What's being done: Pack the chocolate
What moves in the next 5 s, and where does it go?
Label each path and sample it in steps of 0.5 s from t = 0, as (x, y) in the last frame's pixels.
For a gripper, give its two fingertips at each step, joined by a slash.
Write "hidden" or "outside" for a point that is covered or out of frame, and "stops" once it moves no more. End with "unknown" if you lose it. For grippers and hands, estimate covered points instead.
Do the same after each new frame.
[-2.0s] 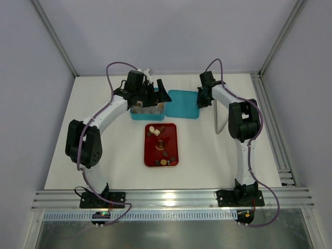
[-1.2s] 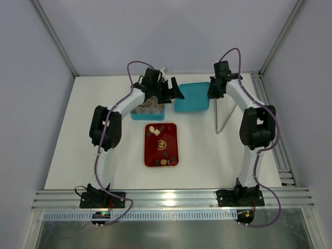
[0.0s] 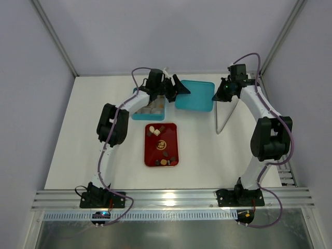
teal tin lid: (195, 96) (195, 98) (192, 101) (181, 109) (174, 116) (173, 118) (174, 118) (173, 118) (174, 116) (175, 114) hidden
robot's left gripper: (183, 99)/(190, 93) (186, 101)/(187, 99) (184, 102)/(185, 101) (172, 109)/(173, 109) (167, 118)/(168, 117) (164, 118)/(165, 118) (164, 119)/(165, 119) (165, 119)/(165, 118) (163, 119)/(167, 115) (157, 105)/(166, 94) (137, 89)/(144, 77)
robot's right gripper: (214, 99)/(214, 99) (212, 103)/(212, 103) (206, 100)/(214, 103) (184, 113)/(196, 107) (169, 131)/(177, 120) (167, 130)/(172, 121) (169, 125)/(172, 120) (171, 123)/(171, 122) (171, 121)/(172, 120) (174, 120)/(175, 119) (174, 102)/(175, 101)

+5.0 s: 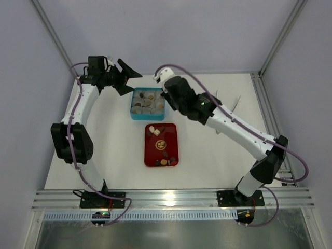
teal tin lid: hidden (151, 88) (145, 88) (146, 91) (147, 94) (147, 97) (148, 98) (150, 98) (152, 98) stops
robot's left gripper: (135, 89)/(142, 76) (124, 89)/(132, 78) (117, 98)/(127, 88) (118, 103)/(128, 93) (121, 101)/(131, 92) (123, 103)/(133, 94) (126, 106)/(136, 97) stops
robot's right gripper: (174, 97)/(175, 97) (159, 82)/(160, 82) (148, 86)/(149, 86) (151, 88)/(151, 88) (150, 93)/(151, 94) (150, 94)/(150, 95) (151, 94)/(152, 95) (153, 96)/(154, 99) (158, 98)/(159, 101) (159, 97)/(160, 101) (160, 99)/(162, 103)

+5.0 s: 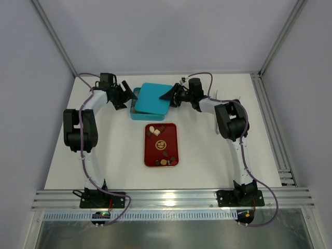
teal chocolate tin: (148, 104) (148, 104) (148, 104) (148, 104) (148, 104) (148, 104) (148, 104) (149, 104) (150, 105) (152, 105) (155, 105)
robot's left gripper: (127, 107)/(137, 99) (128, 107)/(137, 99) (129, 108)/(139, 100) (130, 107)/(140, 100) (131, 107)/(141, 99) (131, 107)/(141, 99) (132, 106)/(142, 99) (133, 106)/(143, 99) (134, 106)/(144, 99) (136, 107)/(146, 100) (138, 108)/(148, 101)
robot's right gripper: (160, 99)/(162, 103) (162, 99)/(165, 103) (165, 101)/(167, 105) (166, 102)/(168, 105) (165, 102)/(166, 104) (163, 103)/(165, 105) (163, 105)/(165, 107) (163, 105)/(166, 108) (163, 105)/(167, 108) (162, 105)/(169, 108) (163, 103)/(171, 107)

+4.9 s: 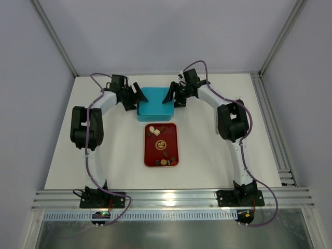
robot's left gripper: (138, 108)/(148, 101) (138, 108)/(149, 101) (138, 109)/(148, 101) (138, 108)/(149, 100) (135, 106)/(147, 99) (135, 104)/(146, 96) (136, 102)/(146, 94) (139, 102)/(149, 94) (139, 102)/(148, 96) (140, 102)/(148, 96) (140, 104)/(147, 99)

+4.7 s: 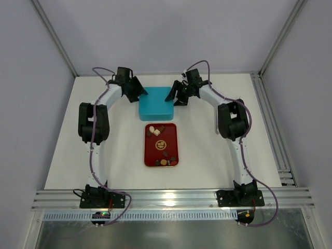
robot's left gripper: (140, 102)/(148, 96) (141, 108)/(147, 104) (143, 112)/(149, 108) (137, 108)/(144, 101) (137, 102)/(142, 97) (138, 100)/(141, 95) (138, 98)/(140, 95) (138, 97)/(140, 94) (137, 100)/(142, 95) (132, 102)/(141, 96) (129, 94)/(140, 89)
robot's right gripper: (166, 102)/(173, 106) (165, 99)/(173, 102) (165, 96)/(173, 99) (163, 98)/(171, 101) (163, 98)/(172, 101) (164, 98)/(172, 101) (163, 99)/(172, 101) (164, 100)/(172, 102) (167, 102)/(175, 105) (173, 91)/(181, 95) (185, 86)/(194, 90)

